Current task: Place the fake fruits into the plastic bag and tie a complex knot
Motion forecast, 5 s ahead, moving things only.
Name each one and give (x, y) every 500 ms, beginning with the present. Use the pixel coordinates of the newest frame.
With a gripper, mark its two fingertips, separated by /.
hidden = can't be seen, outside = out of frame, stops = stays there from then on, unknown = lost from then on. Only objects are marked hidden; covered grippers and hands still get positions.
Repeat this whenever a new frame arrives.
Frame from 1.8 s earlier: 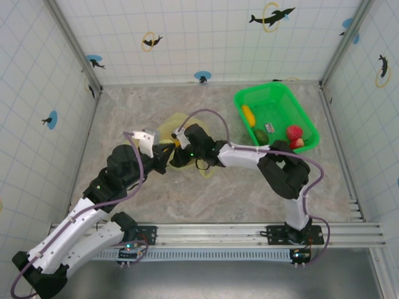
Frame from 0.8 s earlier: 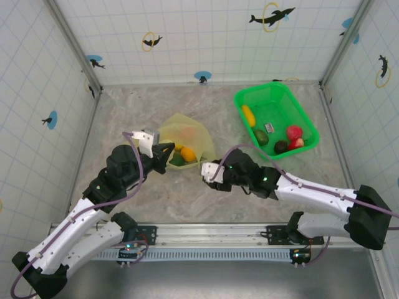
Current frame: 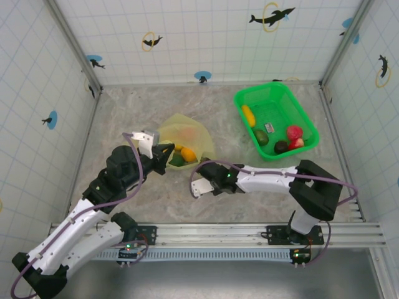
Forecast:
yellow plastic bag with avocado print: (186, 142) (186, 142) (182, 141) (185, 141) (200, 145) (200, 136) (206, 145) (207, 150) stops
fake orange: (188, 154) (188, 154) (188, 151) (193, 143) (224, 152) (213, 139) (220, 160) (216, 171) stops
green fake fruit: (177, 159) (177, 159) (176, 160) (187, 165) (199, 168) (184, 162) (190, 172) (190, 178) stops
yellow fake fruit: (179, 148) (179, 148) (178, 144) (188, 150) (218, 162) (210, 149) (215, 170) (218, 179) stops
red-orange fake fruit: (189, 134) (189, 134) (186, 135) (208, 141) (231, 149) (226, 149) (234, 165) (233, 173) stops
robot's left gripper: (173, 145)/(173, 145) (173, 145)/(173, 145) (172, 143)/(172, 143) (161, 120)/(161, 120) (153, 106)/(153, 106) (163, 105)/(163, 105) (165, 92)/(165, 92) (178, 109)/(178, 109) (181, 111)/(181, 111) (183, 113)/(183, 113) (186, 116)/(186, 116)
robot's right gripper: (211, 182)/(208, 175) (209, 181)/(207, 178) (205, 157)/(205, 156) (203, 94)/(204, 94) (224, 78)/(224, 78) (239, 85)/(239, 85) (239, 80)/(239, 80) (241, 108)/(244, 107) (225, 109)/(237, 101) (184, 141)/(192, 125) (173, 131)/(178, 117)

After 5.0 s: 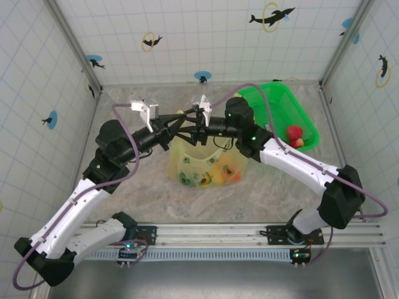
robot's left gripper: (185, 116)/(185, 116) (182, 114)/(188, 120) (163, 129)/(177, 142) (174, 128)/(188, 142) (178, 127)/(185, 135) (184, 132)/(184, 132) (187, 135)/(187, 135) (187, 134)/(190, 138) (192, 135)/(192, 136) (190, 138)/(190, 138) (188, 136)/(188, 136)
robot's right gripper: (173, 131)/(178, 117) (172, 122)/(172, 122) (175, 121)/(175, 121) (169, 125)/(169, 125) (168, 125)/(168, 125) (168, 127)/(175, 119) (176, 118)/(176, 117) (176, 115)/(176, 115) (177, 115)/(177, 115) (193, 113)/(193, 113) (194, 116)/(204, 108)

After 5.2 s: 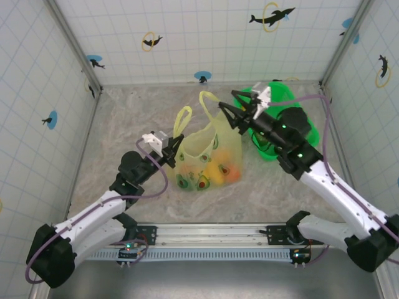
yellow plastic bag with avocado print: (205, 151) (205, 152) (205, 152) (205, 153) (205, 153) (205, 153) (205, 153) (206, 157) (207, 162) stops
robot's left gripper: (183, 136)/(183, 136) (184, 137)/(184, 137) (185, 138)/(185, 138) (186, 138)/(186, 138) (186, 138)/(186, 138) (186, 139)/(186, 139) (186, 139)/(186, 139) (191, 137)/(191, 137) (198, 145)/(198, 145) (198, 145)/(201, 150) (198, 147)/(199, 149)
robot's right gripper: (219, 104)/(230, 94) (222, 120)/(236, 101) (212, 117)/(223, 97) (205, 121)/(215, 103) (214, 110)/(215, 109) (205, 120)/(217, 106) (214, 110)/(215, 109) (215, 128)/(215, 128) (200, 143)/(200, 143) stops

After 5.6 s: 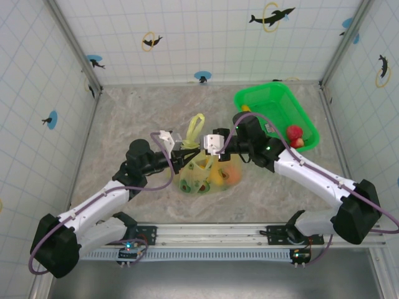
robot's left gripper: (198, 147)/(200, 151) (198, 145)/(201, 152) (199, 147)/(199, 147) (199, 147)/(199, 147) (202, 141)/(202, 141) (202, 140)/(202, 140) (201, 137)/(201, 137) (199, 138)/(199, 138) (198, 136)/(200, 139) (195, 135)/(199, 141) (194, 136)/(198, 142)
robot's right gripper: (198, 146)/(198, 146) (198, 150)/(198, 149) (199, 149)/(199, 149) (209, 145)/(210, 135) (207, 123)/(214, 108) (205, 120)/(206, 118) (218, 146)/(218, 146) (207, 152)/(207, 152) (206, 146)/(206, 145) stops

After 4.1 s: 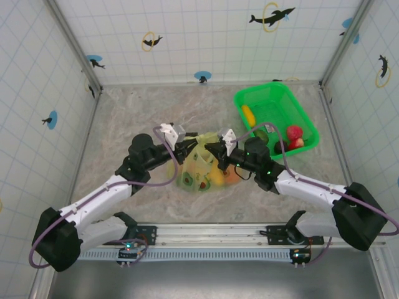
robot's left gripper: (197, 134)/(200, 139) (195, 136)/(199, 141) (194, 136)/(198, 142) (197, 134)/(202, 142) (201, 138)/(201, 138) (199, 141)/(199, 141) (199, 143)/(199, 143) (199, 144)/(199, 144) (197, 142)/(200, 148) (175, 126)/(183, 136) (193, 140)/(198, 147)
robot's right gripper: (206, 146)/(206, 145) (206, 145)/(206, 145) (208, 144)/(208, 143) (207, 144)/(207, 143) (207, 145)/(208, 144) (212, 141)/(219, 128) (206, 149)/(207, 132) (201, 152)/(200, 139) (201, 145)/(201, 144) (205, 139)/(205, 139) (202, 140)/(202, 140)

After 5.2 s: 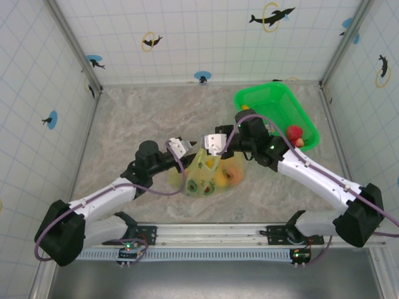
yellow plastic bag with avocado print: (206, 168) (206, 168) (206, 168) (206, 166) (206, 166) (206, 166) (206, 166) (205, 165) (204, 164) (204, 161) (208, 159)
green fake fruit: (195, 186) (195, 188) (195, 188) (195, 188) (195, 188) (195, 188) (195, 188) (196, 188) (197, 188) (200, 185) (209, 183)
robot's left gripper: (196, 143)/(201, 152) (201, 136)/(205, 144) (204, 142)/(204, 142) (203, 139)/(203, 139) (205, 141)/(205, 141) (206, 142)/(206, 142) (206, 142)/(206, 142) (206, 142)/(206, 142) (198, 135)/(198, 135) (192, 130)/(192, 130) (184, 126)/(184, 126)
robot's right gripper: (202, 141)/(202, 141) (200, 142)/(200, 142) (199, 144)/(199, 141) (210, 159)/(213, 149) (198, 172)/(206, 158) (196, 164)/(206, 152) (195, 157)/(201, 151) (200, 154)/(200, 153) (223, 143)/(223, 143) (236, 138)/(237, 138) (244, 138)/(244, 138)

